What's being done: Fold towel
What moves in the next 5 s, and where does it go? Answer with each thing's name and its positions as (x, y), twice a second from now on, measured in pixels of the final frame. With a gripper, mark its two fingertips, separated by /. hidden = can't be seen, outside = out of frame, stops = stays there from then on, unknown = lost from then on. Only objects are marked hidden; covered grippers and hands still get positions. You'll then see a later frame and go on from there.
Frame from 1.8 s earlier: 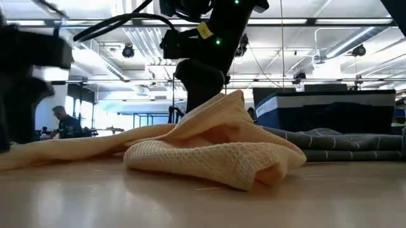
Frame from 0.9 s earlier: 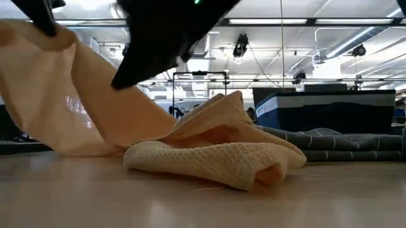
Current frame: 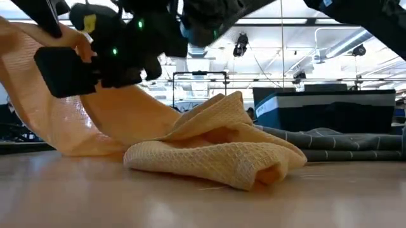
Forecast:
orange waffle towel: (138, 124) (138, 124) (164, 115) (187, 108) (196, 111) (185, 110) (144, 112) (121, 134) (111, 139) (146, 142) (146, 142)
folded gray checked towel: (330, 145) (330, 145) (330, 145) (330, 145) hidden hidden (316, 145) (301, 145) (295, 145) hidden (295, 145)
left gripper: (58, 38)/(62, 35) (56, 39)/(60, 35) outside outside outside outside outside (70, 13)/(76, 10) (89, 89)/(95, 85) (89, 133)/(95, 130) (89, 133)/(95, 130)
right gripper: (56, 96)/(38, 52) (80, 96)/(51, 53) outside outside outside outside outside (159, 85)/(166, 84) (184, 142)/(171, 136) (247, 152)/(241, 146) (219, 149)/(213, 142)

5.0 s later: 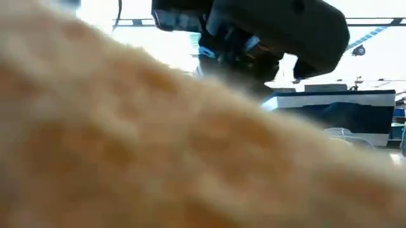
orange waffle towel: (146, 142) (146, 142) (146, 142) (141, 142) (117, 139) (121, 138) (121, 138) (114, 136) (105, 134) (96, 131) (92, 130)
left gripper: (89, 133)/(95, 130) (85, 137)/(92, 133) (82, 139)/(89, 136) (76, 133)/(84, 130) (44, 101)/(57, 98) (92, 95)/(105, 92) (114, 111)/(121, 106) (93, 75)/(98, 71) (84, 46)/(89, 43) (75, 18)/(81, 16) (89, 11)/(95, 8)
right gripper: (219, 149)/(213, 142) (206, 129)/(207, 126) (194, 120)/(201, 119) (182, 133)/(188, 130) (141, 68)/(147, 67) (144, 67)/(150, 65) (142, 65)/(148, 63) (143, 58)/(150, 57) (117, 38)/(124, 39) (90, 18)/(99, 20) (131, 35)/(138, 35)

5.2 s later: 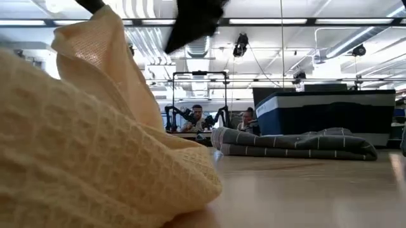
orange waffle towel: (92, 130) (92, 127) (92, 121) (107, 118) (111, 117) (108, 120) (105, 127) (101, 139) (101, 139) (101, 137) (92, 119)
left gripper: (101, 14)/(107, 10) (95, 4)/(100, 1) outside outside outside outside outside (108, 79)/(114, 76) (57, 57)/(67, 54) outside outside
right gripper: (166, 53)/(171, 50) (156, 99)/(164, 103) (140, 85)/(146, 88) (179, 27)/(183, 24) (190, 24)/(193, 20) (194, 41)/(198, 40) (199, 67)/(203, 66) (199, 85)/(204, 87) (214, 111)/(212, 108) (203, 110)/(193, 101) (180, 66)/(178, 61)

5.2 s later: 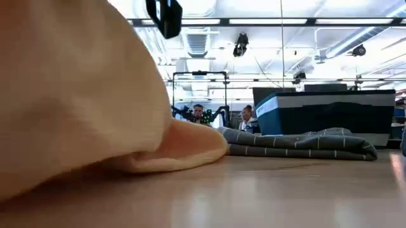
orange waffle towel: (86, 108) (88, 120) (90, 132) (92, 144) (92, 145) (92, 146) (92, 147) (92, 147) (88, 146) (89, 149) (103, 152)
left gripper: outside outside outside outside (5, 79)/(24, 78) (3, 149)/(25, 142) (3, 80)/(35, 85) (7, 117)/(27, 118) outside outside outside
right gripper: (167, 38)/(174, 35) (116, 45)/(129, 47) (64, 52)/(83, 58) (13, 60)/(38, 70) (112, 49)/(114, 61) (142, 99)/(126, 92) (160, 111)/(152, 106) (179, 80)/(168, 65) (116, 107)/(128, 98) (160, 154)/(167, 152) (232, 102)/(224, 100)

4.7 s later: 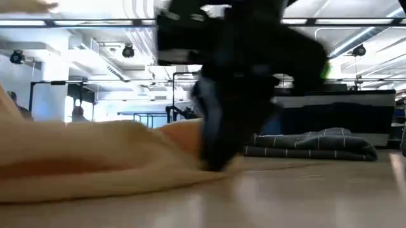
orange waffle towel: (92, 152) (111, 152) (108, 155) (108, 155) (108, 155) (123, 143) (133, 136) (133, 135) (121, 139) (111, 146) (104, 152)
left gripper: outside outside outside (72, 72)/(79, 64) (80, 116)/(95, 110) (98, 94)/(105, 90) (115, 81)/(121, 79) (136, 120)/(141, 117) (75, 114)/(82, 109) (84, 111)/(91, 107) (90, 113)/(96, 111)
right gripper: (214, 171)/(207, 167) (244, 56)/(235, 55) (247, 90)/(237, 89) (190, 104)/(183, 102) (185, 135)/(179, 132) (185, 89)/(187, 87) (181, 59)/(186, 58) (181, 55)/(187, 54) (192, 52)/(198, 52) (185, 71)/(191, 71) (181, 84)/(186, 83)

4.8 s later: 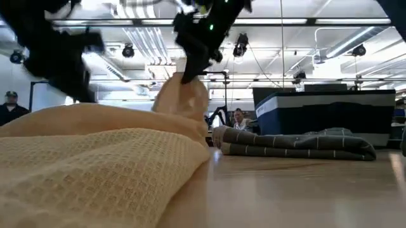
orange waffle towel: (105, 151) (102, 154) (100, 158) (97, 160) (94, 158) (89, 154) (89, 155) (88, 155) (86, 155) (86, 155) (73, 149)
left gripper: (90, 109)/(96, 106) (89, 119)/(96, 117) (88, 130)/(96, 128) (71, 140)/(81, 138) (43, 147)/(54, 144) (65, 139)/(76, 136) (64, 135)/(76, 132) (40, 146)/(52, 144) (37, 148)/(48, 145) (34, 110)/(59, 115) (7, 139)/(23, 135)
right gripper: (181, 83)/(187, 82) (180, 86)/(185, 85) (178, 90)/(184, 88) (186, 113)/(192, 110) (187, 144)/(192, 142) (127, 120)/(135, 122) (123, 136)/(134, 139) (160, 148)/(168, 148) (243, 153)/(241, 150) (227, 160)/(222, 157) (114, 143)/(119, 139)

